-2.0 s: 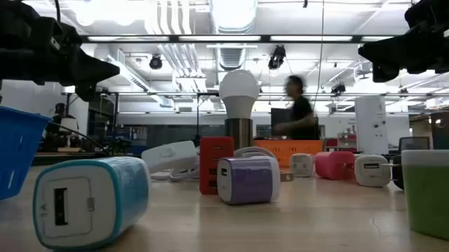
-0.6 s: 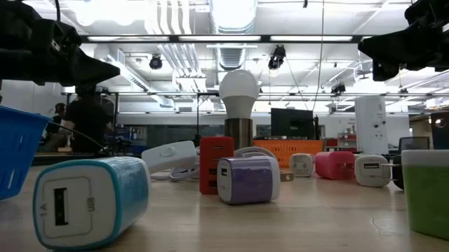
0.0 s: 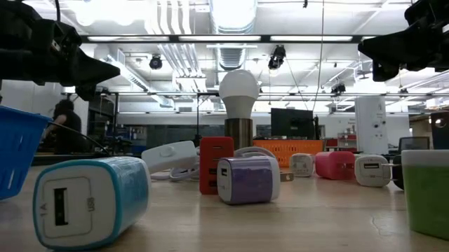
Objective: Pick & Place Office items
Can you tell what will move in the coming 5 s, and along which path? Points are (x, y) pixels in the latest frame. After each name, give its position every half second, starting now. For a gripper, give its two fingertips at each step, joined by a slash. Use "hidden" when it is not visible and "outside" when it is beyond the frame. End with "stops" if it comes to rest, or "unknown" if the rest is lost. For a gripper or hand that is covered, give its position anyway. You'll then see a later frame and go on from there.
robot's left gripper: (120, 73)/(120, 73) (121, 80)/(121, 79) (125, 107)/(125, 99) (126, 111)/(125, 104) stops
robot's right gripper: (361, 46)/(358, 49) (355, 65)/(353, 67) (349, 93)/(344, 100) (348, 126)/(341, 132) (361, 133)/(346, 137) (379, 138)/(364, 144) (376, 151)/(361, 154) (372, 181)/(360, 177) (364, 176)/(358, 174) (363, 176)/(358, 173) (328, 150)/(327, 148)

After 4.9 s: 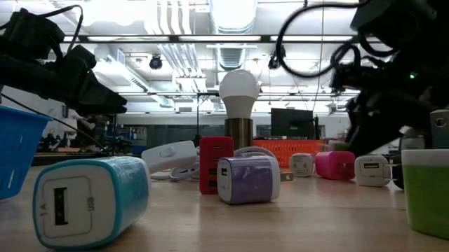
green USB charger: (337, 147) (307, 112) (300, 94) (281, 116) (275, 117) hidden hidden hidden hidden hidden hidden
robot's right gripper: (340, 160)/(338, 157) (306, 120)/(306, 119) (296, 103)/(298, 104) (277, 124)/(280, 124) (276, 125)/(278, 125) (284, 147)/(285, 148) (282, 152)/(284, 152) (281, 151)/(284, 152) (270, 131)/(273, 132) (283, 117)/(284, 123) (305, 125)/(308, 132)

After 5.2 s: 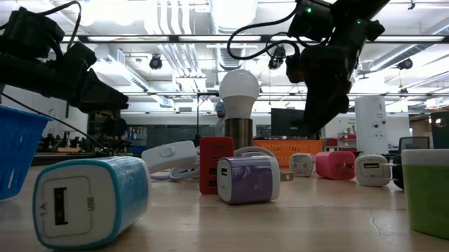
red-orange USB charger: hidden hidden hidden hidden hidden (281, 138) (261, 99) (272, 112) (284, 126) hidden hidden
robot's right gripper: (306, 124)/(312, 134) (304, 135)/(315, 144) (298, 157)/(308, 162) (302, 169)/(309, 170) (305, 169)/(307, 169) (287, 147)/(289, 146) (257, 104)/(260, 104) (275, 127)/(277, 126) (288, 136)/(290, 135) (295, 141)/(297, 141) (295, 152)/(296, 152)

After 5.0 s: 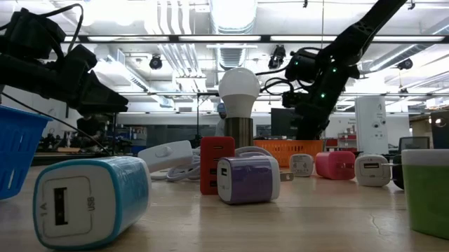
robot's left gripper: (127, 110)/(127, 104) (126, 111)/(126, 106) (126, 111)/(126, 106) (128, 108)/(128, 101) (126, 120)/(129, 110) (127, 136)/(132, 122) (113, 141)/(124, 134) (116, 151)/(129, 151) (127, 143)/(144, 143) (129, 143)/(141, 144) (116, 151)/(134, 153)
robot's right gripper: (295, 152)/(296, 152) (293, 152)/(294, 152) (292, 152)/(295, 152) (262, 122)/(266, 123) (258, 58)/(259, 63) (280, 61)/(278, 66) (292, 69)/(287, 74) (295, 71)/(289, 75) (296, 70)/(290, 74) stops

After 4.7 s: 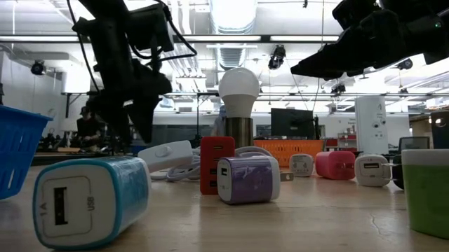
black USB charger: hidden hidden hidden hidden hidden (107, 149) (100, 124) (89, 83) (73, 42) (58, 46) (43, 47)
robot's left gripper: (130, 143)/(147, 142) (95, 164)/(118, 166) (107, 166)/(131, 164) (108, 168)/(132, 162) (110, 167)/(120, 165) (100, 167)/(102, 167) (136, 135)/(137, 135) (133, 101)/(131, 99) (82, 34)/(77, 32) (58, 48)/(52, 47) outside
robot's right gripper: (298, 68)/(291, 73) (298, 68)/(290, 73) (297, 67)/(290, 72) (297, 67)/(290, 73) (297, 67)/(290, 73) (297, 67)/(290, 73) (297, 67)/(290, 72) (296, 62)/(289, 67) (299, 56)/(290, 62) (298, 49)/(290, 57) (298, 51)/(290, 58)

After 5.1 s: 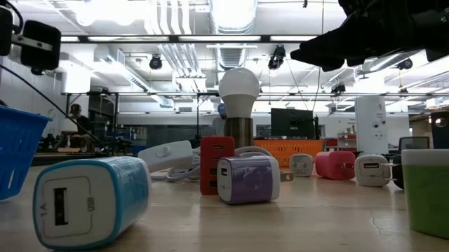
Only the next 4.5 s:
black USB charger: (39, 46) (43, 53) (46, 60) (47, 69) (45, 80) (44, 90) hidden hidden hidden hidden
robot's left gripper: outside outside outside outside outside outside (81, 56)/(51, 40) (162, 88)/(164, 85) (168, 108)/(177, 104) (155, 123)/(168, 116)
robot's right gripper: (298, 51)/(290, 58) (298, 49)/(290, 57) (298, 51)/(290, 58) (299, 57)/(292, 64) (299, 57)/(292, 64) (299, 57)/(292, 64) (299, 57)/(292, 64) (298, 58)/(292, 65) (298, 59)/(292, 68) (301, 68)/(294, 75)

